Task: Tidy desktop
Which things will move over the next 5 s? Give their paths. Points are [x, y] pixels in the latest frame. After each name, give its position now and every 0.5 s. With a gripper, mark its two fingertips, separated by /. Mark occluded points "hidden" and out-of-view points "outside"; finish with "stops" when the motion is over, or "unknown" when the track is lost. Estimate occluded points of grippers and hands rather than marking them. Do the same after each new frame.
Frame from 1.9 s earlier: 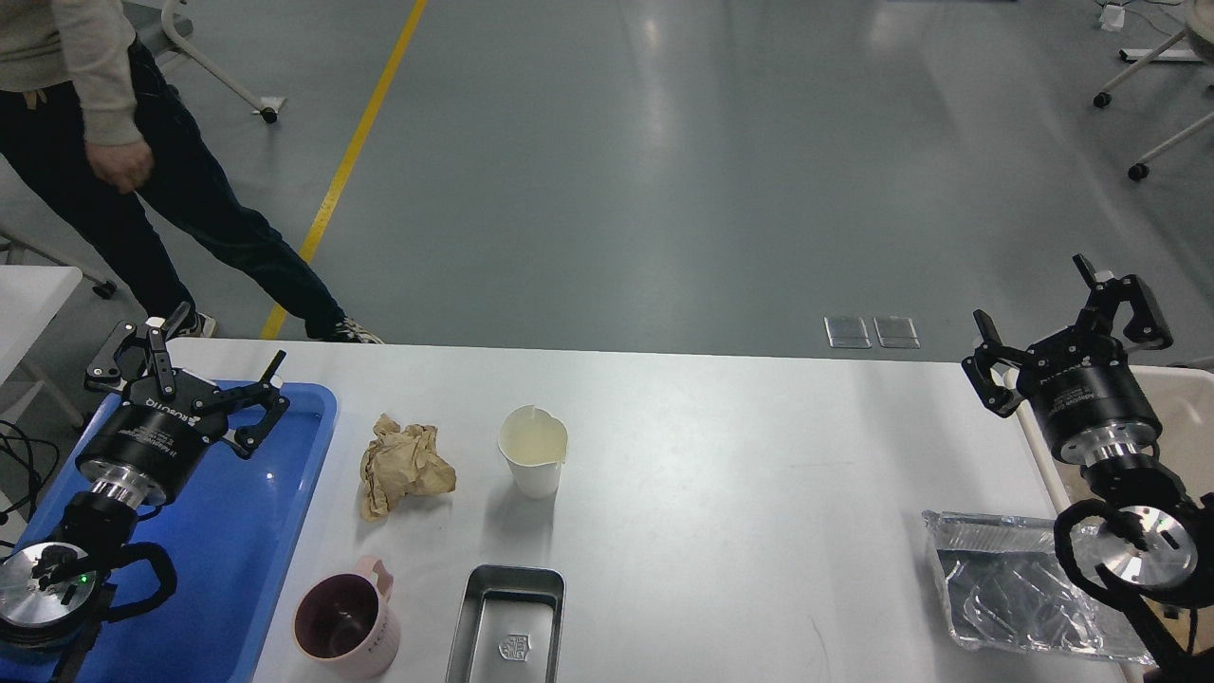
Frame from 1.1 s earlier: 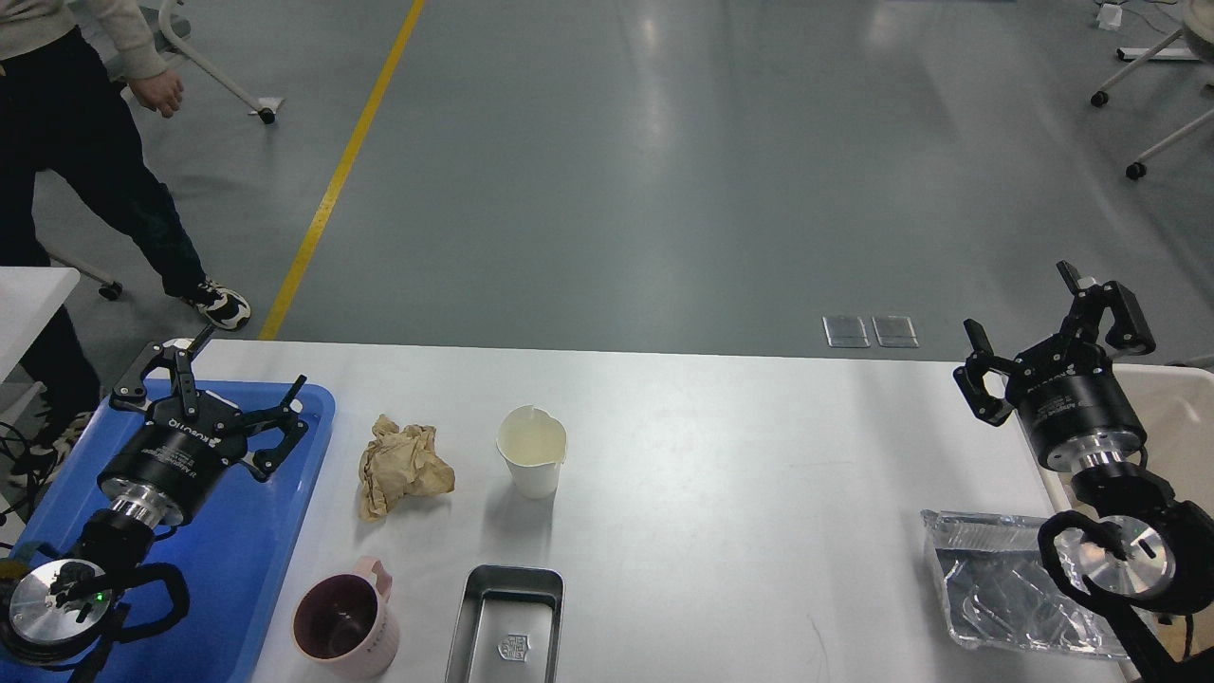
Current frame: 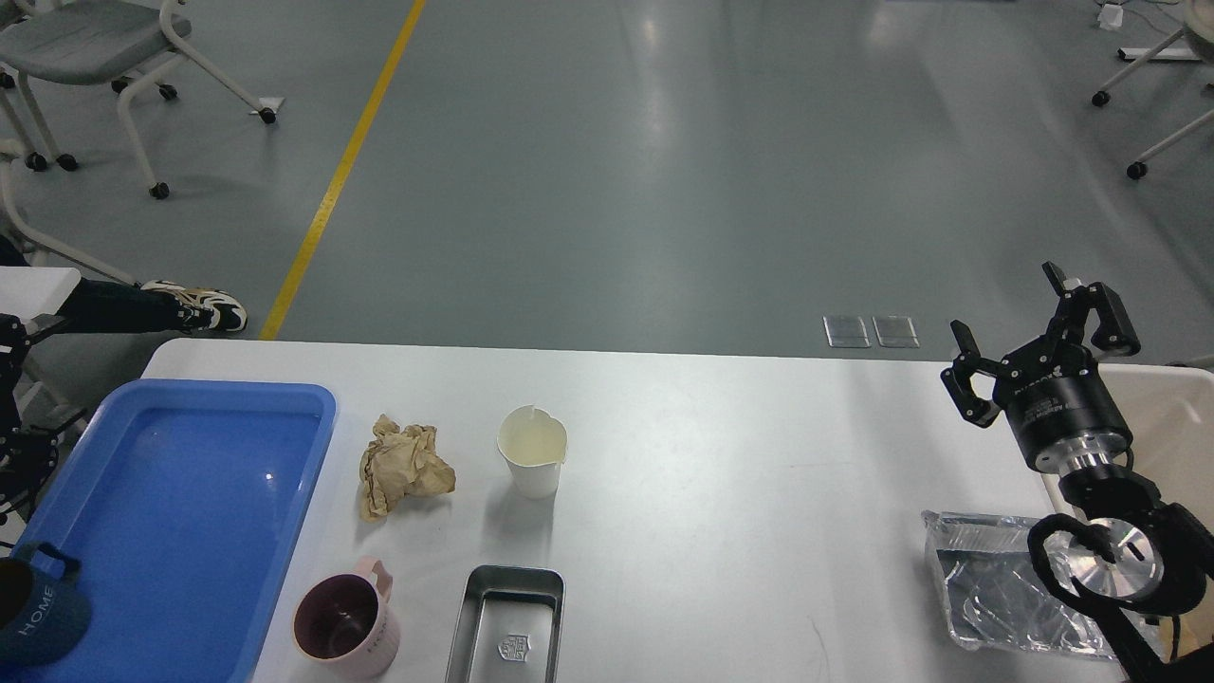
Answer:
pink mug: [347, 620] [347, 620] [347, 620] [347, 620] [347, 620] [347, 620] [355, 626] [365, 633] [331, 614] [235, 554] [143, 502]
robot's left gripper: [61, 321]/[79, 402] outside [28, 370]/outside [206, 493]/[139, 535] [315, 536]/[250, 564] [321, 586]/[261, 604] [332, 615]/[292, 627] [326, 631]/[326, 631] [314, 627]/[314, 627] [185, 492]/[185, 492] [92, 506]/[92, 506]
robot's right gripper: [1045, 259]/[961, 312] [1030, 269]/[952, 324] [1033, 269]/[955, 323] [1022, 274]/[946, 329] stops

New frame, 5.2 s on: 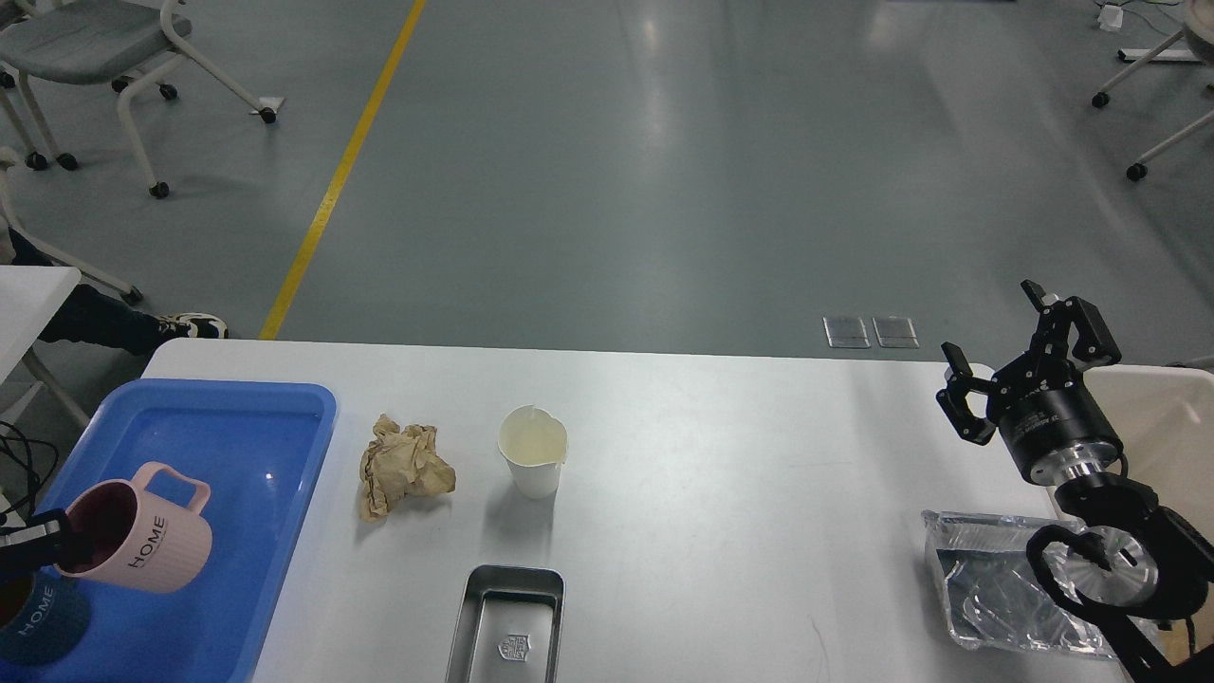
pink mug: [137, 531] [144, 560] [169, 576] [177, 581] [193, 579] stops
robot's left gripper: [85, 539]/[85, 539] [69, 569]/[68, 569] [125, 588]/[123, 588] [156, 584]/[104, 609] [182, 552]/[108, 588] [194, 356]/[127, 383] [215, 341]/[153, 367] [210, 359]/[147, 385] [309, 400]/[258, 427] [468, 508]/[413, 518] [472, 578]/[416, 584]

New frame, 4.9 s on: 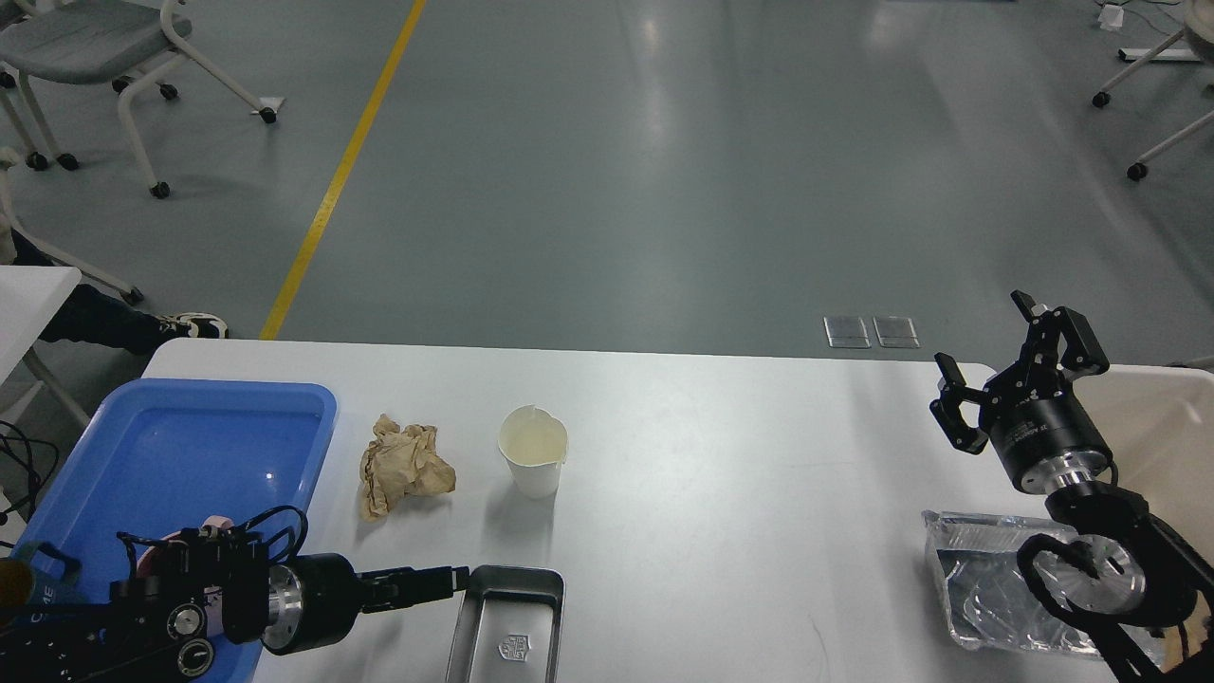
small steel tin: [506, 632] [506, 632] [493, 641] [426, 557] [344, 474] [215, 397] [198, 418] [149, 423] [171, 431] [212, 445] [221, 445]
robot's left gripper: [468, 572]/[412, 578] [474, 613]/[450, 613] [458, 639]/[458, 639] [459, 606]/[459, 606] [315, 474]/[315, 474] [173, 405]/[173, 405] [160, 434]/[160, 434] [108, 449]/[108, 449] [144, 458]/[143, 459] [197, 461]/[163, 485] [211, 458]/[153, 500]
robot's right gripper: [1014, 286]/[944, 343] [1014, 288]/[945, 344] [1015, 285]/[945, 342] [1016, 286]/[947, 343] [999, 294]/[933, 351] [981, 292]/[917, 350] [975, 294]/[911, 352] stops

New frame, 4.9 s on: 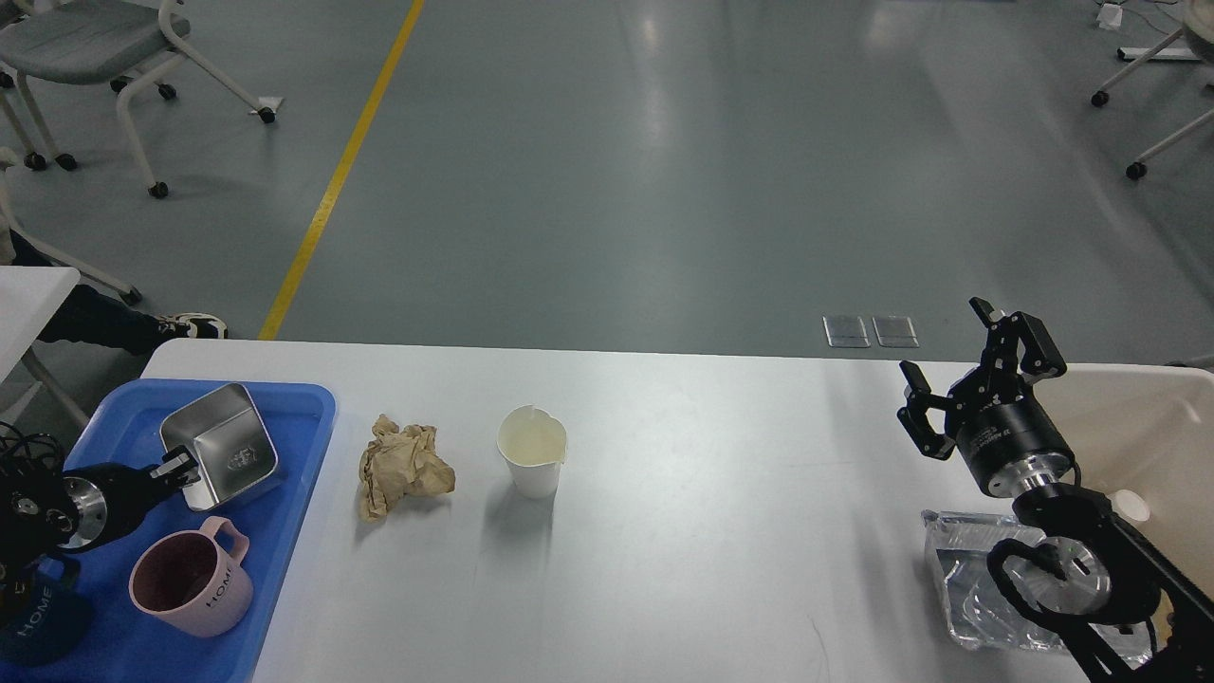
robot's left gripper: [210, 455]/[154, 496] [215, 447]/[157, 490] [215, 445]/[157, 487] [214, 447]/[155, 489] [212, 445]/[154, 488] [183, 431]/[124, 474] [58, 232]/[81, 307] [194, 208]/[240, 279] [241, 288]/[310, 342] [249, 307]/[316, 361] [245, 312]/[314, 364]
robot's right gripper: [972, 293]/[908, 351] [971, 293]/[907, 350] [971, 293]/[907, 350] [971, 289]/[907, 347] [974, 288]/[910, 346] [973, 287]/[909, 345] [974, 286]/[911, 344] [996, 283]/[933, 343] [1024, 277]/[974, 344] [1042, 323]/[1077, 373] [1140, 403]/outside

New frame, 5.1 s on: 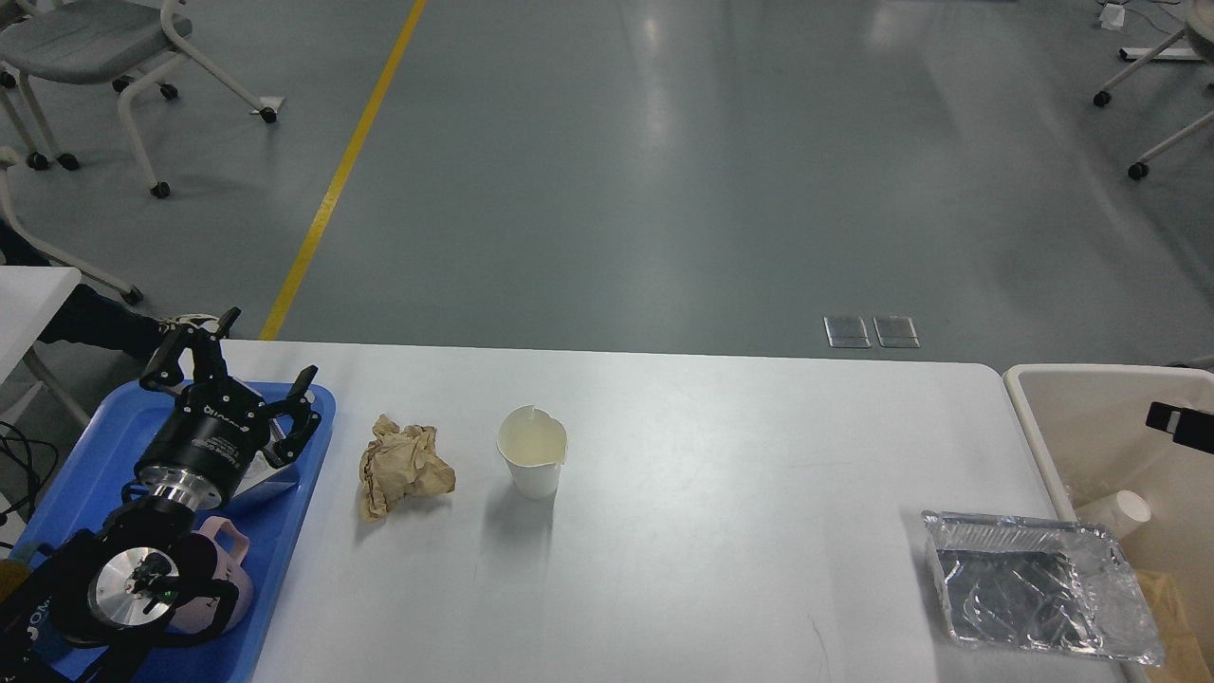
aluminium foil tray: [1038, 584] [1038, 584] [1038, 584] [1038, 584] [1038, 584] [1038, 584] [1037, 584] [1032, 581] [1035, 509] [1094, 452] [1063, 409]
robot's left gripper: [216, 311]/[291, 359] [214, 304]/[290, 348] [272, 313]/[341, 357] [276, 327]/[345, 371] [277, 330]/[345, 374] [280, 341]/[347, 385] [280, 341]/[347, 385] [280, 341]/[347, 386] [280, 342]/[346, 386] [277, 342]/[344, 386] [274, 356]/[338, 402]
robot's right gripper: [1152, 420]/outside outside [1160, 576]/outside [1076, 562]/[1157, 553] [1068, 569]/[1149, 564] [1068, 575]/[1149, 578] [1089, 593]/[1092, 594] [1083, 594]/[1083, 594] [1084, 526]/[1084, 526] [1159, 469]/[1159, 469] [1166, 424]/[1166, 424]

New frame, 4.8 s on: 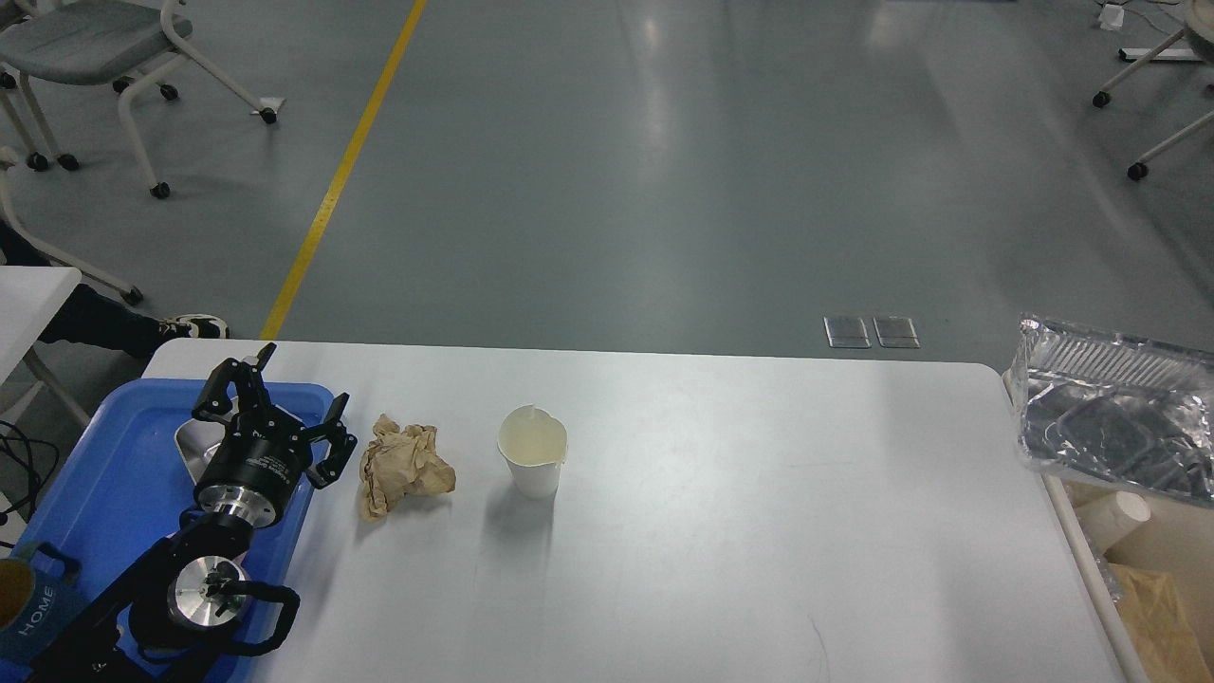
aluminium foil tray: [1131, 412] [967, 404] [894, 405] [823, 406] [753, 399] [723, 390] [721, 384] [716, 380] [710, 377] [699, 374] [697, 365]
robot's left gripper: [277, 348]/[342, 394] [271, 355]/[335, 400] [287, 340]/[354, 384] [288, 339]/[355, 384] [286, 339]/[352, 384] [329, 363]/[385, 413] [331, 359]/[388, 411] [184, 295]/[234, 360] [125, 343]/[132, 419] [29, 326]/outside [108, 316]/[59, 369]
robot's right gripper: [1211, 440]/[1211, 440] [1025, 423]/[1025, 423] [929, 409]/[929, 409] [855, 403]/[855, 403] [817, 400]/[817, 400] [778, 383]/[778, 383] [782, 381]/[782, 381] [774, 380]/[774, 380] [775, 379]/[775, 379] [760, 370]/[760, 370] [762, 363]/[762, 363]

